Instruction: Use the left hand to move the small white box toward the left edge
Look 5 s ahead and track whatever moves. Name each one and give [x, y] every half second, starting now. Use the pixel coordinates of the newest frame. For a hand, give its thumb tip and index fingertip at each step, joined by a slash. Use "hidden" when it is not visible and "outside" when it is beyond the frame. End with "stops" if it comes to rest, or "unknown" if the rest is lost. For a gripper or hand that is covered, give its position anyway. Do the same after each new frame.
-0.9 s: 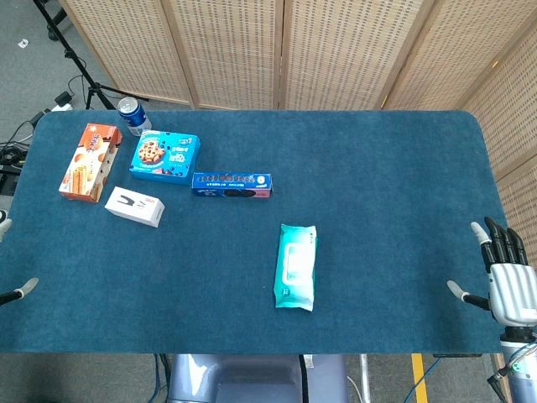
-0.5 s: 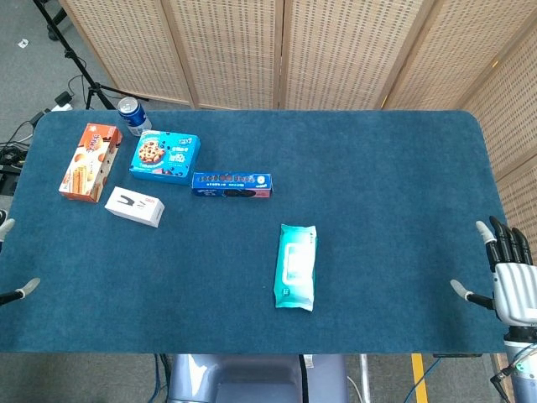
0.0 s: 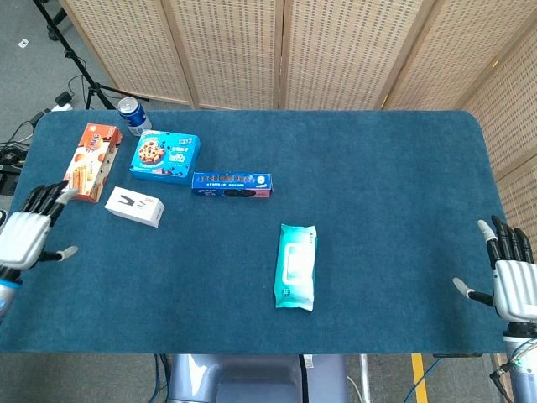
small white box: [134, 207] [134, 207] [134, 207] [136, 209] [130, 216] [113, 256] [120, 244] [121, 243] [121, 243] [116, 253] [116, 265]
left robot hand: [77, 248]/[76, 190] [115, 228]/[130, 180] [134, 228]/[149, 185] [133, 224]/[146, 190] [123, 227]/[137, 198] [107, 263]/[125, 238] [120, 248]/[139, 202] [106, 260]/[124, 213] [119, 258]/[136, 211] [111, 266]/[126, 234] [111, 274]/[128, 249]

